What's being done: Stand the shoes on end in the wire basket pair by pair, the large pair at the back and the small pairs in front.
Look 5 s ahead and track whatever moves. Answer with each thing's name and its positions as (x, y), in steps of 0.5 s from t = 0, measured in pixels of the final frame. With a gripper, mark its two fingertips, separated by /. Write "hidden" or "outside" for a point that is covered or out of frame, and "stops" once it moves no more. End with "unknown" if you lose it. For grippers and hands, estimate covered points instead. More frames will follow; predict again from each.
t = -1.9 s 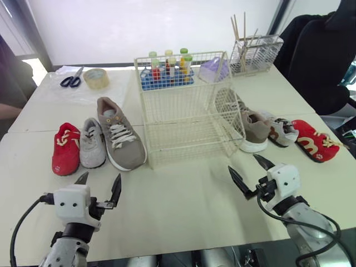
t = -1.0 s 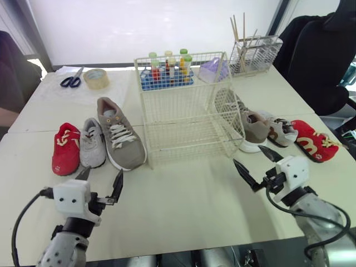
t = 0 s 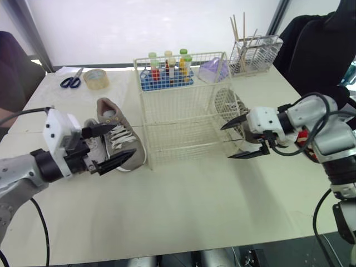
white wire basket: (188, 113) (188, 113) (181, 116) (177, 118) stops
large grey sneaker: (121, 135) (121, 135) (116, 136) (113, 135) stops
small white shoe: (92, 144) (92, 144) (88, 145) (86, 144) stops
left gripper: (117, 125)/(137, 149) (118, 124)/(139, 147) (116, 119)/(137, 144) (116, 115)/(137, 138) (117, 111)/(138, 135) (119, 112)/(140, 135) (120, 111)/(141, 134) (123, 122)/(142, 145) (127, 121)/(144, 145) (131, 117)/(147, 142) (132, 117)/(148, 142)
right gripper: (228, 157)/(220, 129) (219, 156)/(218, 141) (214, 155)/(215, 149) (206, 161)/(208, 155) (201, 164)/(204, 158) (206, 165)/(209, 159) (207, 166)/(209, 159) (210, 157)/(212, 131) (223, 141)/(234, 121) (236, 126)/(257, 115) (242, 116)/(264, 107)

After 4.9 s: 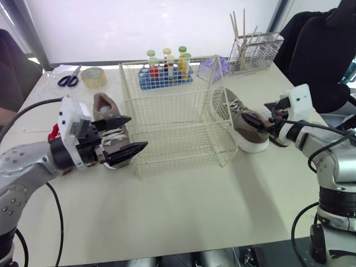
large grey sneaker: (242, 121) (242, 121) (240, 121) (238, 121) (239, 110) (249, 55) (235, 11) (169, 40) (155, 61) (150, 68) (148, 48)
left gripper: (132, 118)/(148, 142) (132, 116)/(149, 141) (132, 116)/(149, 141) (132, 116)/(149, 140) (132, 111)/(150, 136) (126, 85)/(145, 107) (105, 50)/(123, 63) (84, 40)/(97, 50) (82, 55)/(98, 62) (90, 66)/(104, 68) (92, 63)/(102, 61)
right gripper: (241, 114)/(264, 105) (244, 123)/(267, 117) (245, 125)/(262, 119) (246, 126)/(258, 121) (250, 120)/(256, 114) (266, 71)/(268, 65) (266, 10)/(274, 6) (216, 48)/(221, 33) (204, 62)/(207, 49) (200, 68)/(202, 55) (244, 37)/(256, 17)

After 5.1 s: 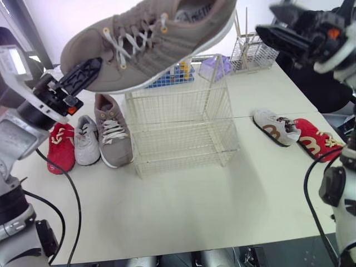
large grey sneaker: (148, 42) (157, 33) (166, 39) (164, 41) (165, 39) (176, 38) (190, 39) (201, 43) (203, 56) (203, 66) (204, 71)
left gripper: (92, 62)/(102, 58) (105, 59)/(113, 54) (113, 67)/(121, 62) (114, 71)/(121, 67) (119, 74)/(129, 70) (117, 83)/(129, 83) (111, 95)/(127, 100) (110, 100)/(127, 109) (126, 104)/(144, 115) (144, 112)/(162, 126) (151, 116)/(168, 131)
right gripper: (255, 28)/(270, 7) (208, 63)/(214, 64) (189, 29)/(197, 42) (187, 19)/(195, 30) (189, 17)/(196, 27) (193, 23)/(202, 22) (199, 33)/(210, 18) (204, 45)/(215, 21) (205, 64)/(215, 39) (204, 75)/(214, 52) (206, 87)/(214, 60)

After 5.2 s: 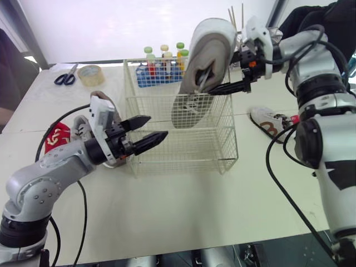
white wire basket: (181, 118) (181, 118) (181, 118) (183, 118) (183, 118) (183, 118) (183, 118) (185, 118) (187, 117) stops
large grey sneaker: (204, 73) (203, 73) (206, 74) (207, 74) (207, 74) (207, 74) (207, 74) (210, 74) (212, 74) (215, 75) (216, 77)
large grey sneaker: (111, 130) (111, 130) (111, 130) (111, 130) (111, 130) (111, 130) (109, 129) (123, 96) (141, 55) (159, 14) (171, 51)
left gripper: (151, 117)/(169, 132) (146, 115)/(164, 130) (78, 87)/(106, 101) (66, 94)/(73, 98) (91, 98)/(96, 100) (95, 104)/(106, 105) (93, 103)/(100, 104) outside outside outside (149, 6)/(161, 19)
right gripper: (207, 92)/(214, 62) (220, 72)/(224, 39) (247, 24)/(259, 21) (193, 119)/(187, 80) (185, 131)/(178, 88) (184, 129)/(178, 86) (185, 128)/(179, 84) (188, 126)/(185, 84) (191, 124)/(192, 84) (194, 122)/(199, 83) (200, 122)/(206, 84)

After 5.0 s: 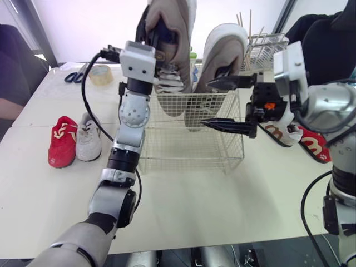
large grey sneaker: (171, 51) (164, 71) (160, 75) (156, 78) (154, 78) (150, 77) stops
small white shoe with brown laces: (275, 129) (275, 129) (275, 129) (275, 129) (275, 129) (275, 129) (275, 129) (275, 129) (273, 126) (256, 121) (235, 115)
small red shoe: (63, 142) (63, 145) (63, 145) (63, 145) (62, 146) (59, 148) stops
left gripper: (149, 6)/(161, 19) (147, 41)/(159, 53) (137, 60)/(156, 71) (128, 79)/(151, 89) (123, 95)/(138, 110) (139, 101)/(152, 119) (147, 111)/(159, 130) (144, 114)/(158, 133) (143, 114)/(157, 133) (142, 112)/(156, 128) (142, 110)/(154, 122)
right gripper: (200, 122)/(206, 84) (200, 123)/(206, 87) (201, 122)/(206, 87) (209, 116)/(216, 81) (250, 87)/(262, 57) (276, 104)/(294, 87) (276, 123)/(294, 111) (275, 136)/(291, 122) (274, 136)/(283, 123) (265, 129)/(271, 114) (253, 121)/(258, 103)

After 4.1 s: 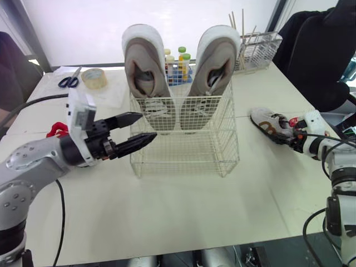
small white shoe with brown laces: (272, 126) (252, 120) (231, 113) (211, 107) (191, 101) (170, 95) (176, 70) (184, 56) (182, 62) (192, 67) (216, 83)
left gripper: (143, 114)/(157, 133) (142, 112)/(156, 127) (141, 109)/(154, 120) (141, 107)/(152, 114) (140, 105)/(150, 107) (139, 102)/(149, 101) (144, 85)/(153, 82) (151, 77)/(160, 73) (152, 83)/(160, 80) (148, 101)/(159, 107) (137, 114)/(152, 130)
right gripper: (274, 135)/(281, 123) (262, 127)/(268, 112) (250, 120)/(255, 101) (238, 112)/(242, 89) (226, 104)/(229, 78) (214, 97)/(216, 67) (218, 77)/(222, 61) (199, 66)/(207, 68) (193, 53)/(201, 53) (201, 61)/(206, 49) (221, 84)/(225, 65)

